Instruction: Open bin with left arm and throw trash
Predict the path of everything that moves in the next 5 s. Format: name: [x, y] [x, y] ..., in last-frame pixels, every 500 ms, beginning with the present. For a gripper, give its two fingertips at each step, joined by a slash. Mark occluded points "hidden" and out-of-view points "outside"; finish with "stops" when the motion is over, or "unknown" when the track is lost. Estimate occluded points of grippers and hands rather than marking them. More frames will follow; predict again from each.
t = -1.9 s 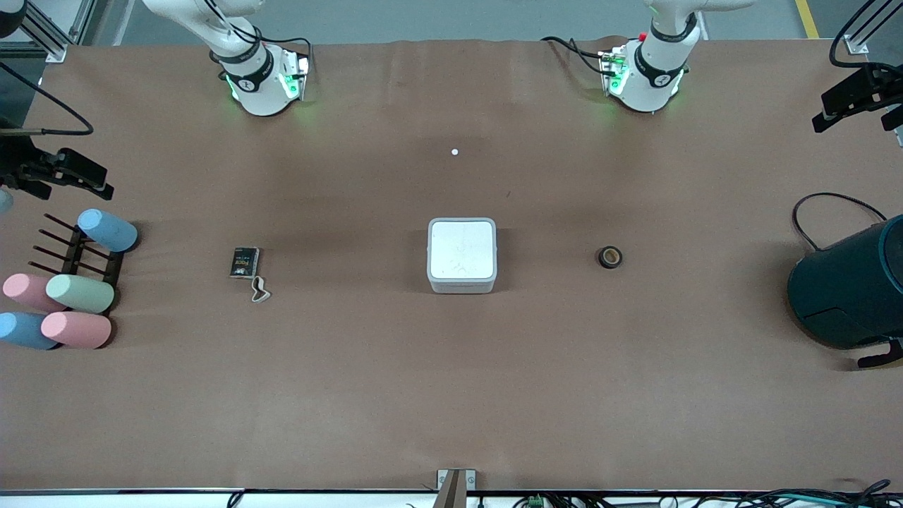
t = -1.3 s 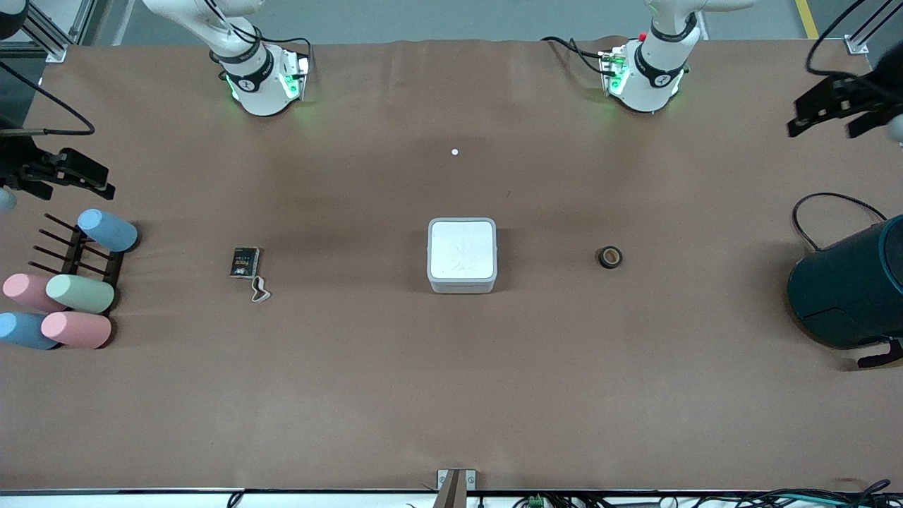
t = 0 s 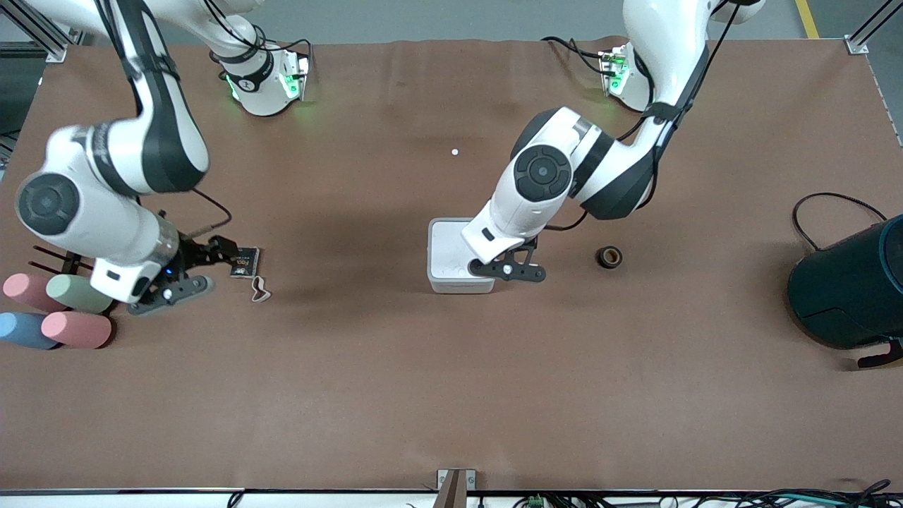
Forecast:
white bin lid: [461, 250] [461, 250] [461, 250] [461, 238] [461, 226] [461, 216] stops
twisted white band: [260, 289] [260, 289] [260, 289] hidden hidden hidden hidden [359, 286] [428, 256] [444, 250] [446, 246]
robot's left gripper: [494, 249]/[495, 249] [475, 259]/[475, 259] [467, 261]/[467, 261] [466, 265]/[466, 265] [517, 263]/[518, 263] [590, 277]/[605, 277] [599, 269]/[638, 267] [596, 258]/[628, 257] [597, 257]/[628, 258] [600, 259]/[622, 259] [607, 257]/[628, 257]
robot's right gripper: [188, 278]/[232, 261] [221, 306]/[259, 288] [235, 305]/[268, 288] [245, 301]/[272, 288] [256, 298]/[272, 290] [262, 297]/[272, 292] [285, 303]/[295, 299] [363, 281]/[373, 281] [434, 246]/[444, 248] [439, 240]/[451, 242] [427, 240]/[457, 245]

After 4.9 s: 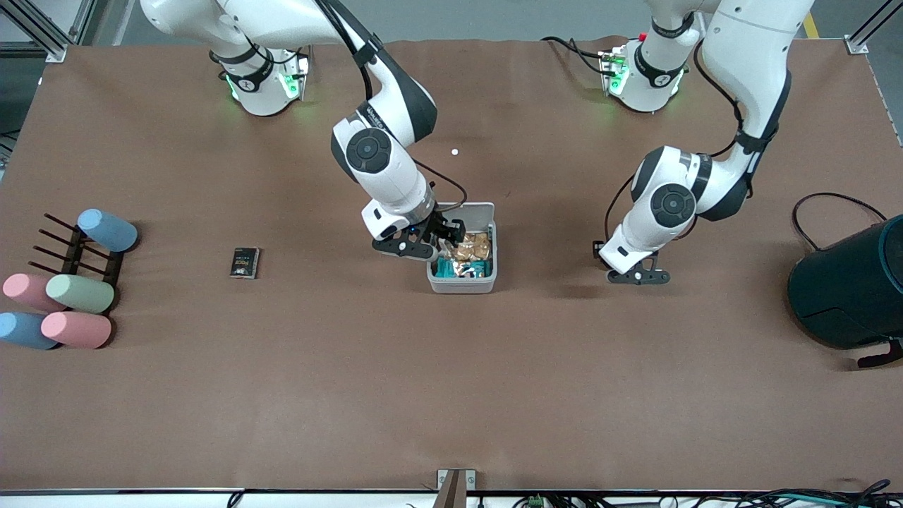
small black box: [244, 262] [244, 262] [244, 262] hidden [244, 262] [244, 262] [244, 262] [244, 262] [244, 262] [262, 261] [340, 255]
robot's left gripper: [604, 259]/[625, 259] [594, 255]/[619, 255] [495, 245]/[519, 244] [445, 242]/[468, 240] [456, 254]/[478, 252] [449, 259]/[473, 257] [441, 260]/[482, 257] [530, 276]/[576, 265] [642, 254]/[694, 236] [737, 225]/[796, 212] [805, 181]/[871, 170]
robot's right gripper: [431, 240]/[456, 243] [395, 252]/[427, 258] [332, 271]/[365, 274] [283, 274]/[316, 274] [232, 273]/[268, 276] [225, 270]/[260, 272] [222, 271]/[257, 270] [226, 272]/[260, 268] [235, 273]/[253, 271] [248, 272]/[264, 272] [330, 267]/[347, 271]

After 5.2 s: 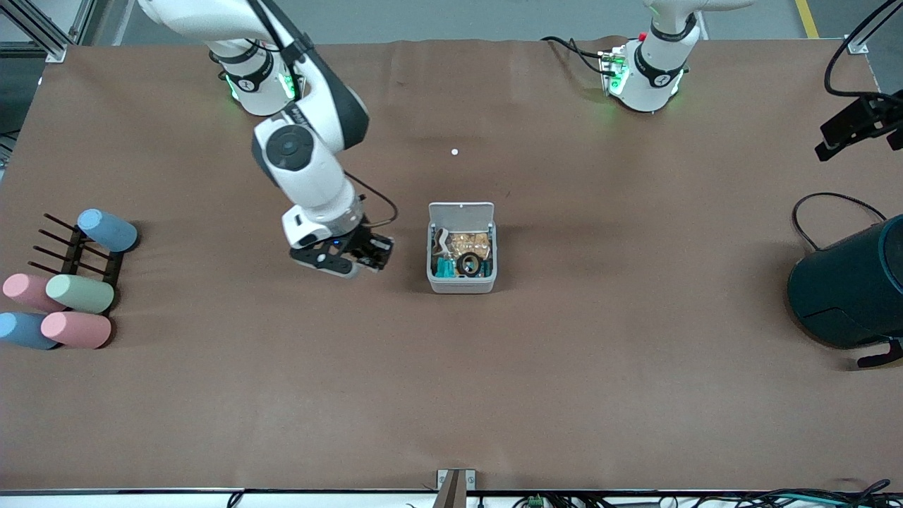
small black box: [371, 253] [443, 246] [457, 248] stops
robot's right gripper: [363, 262]/[380, 266] [433, 252]/[450, 257] [438, 253]/[462, 260] [407, 252]/[444, 262] [285, 273]/[329, 278] [168, 258]/[218, 258] [52, 190]/[109, 192] [33, 161]/[93, 162] [33, 176]/[92, 176] stops

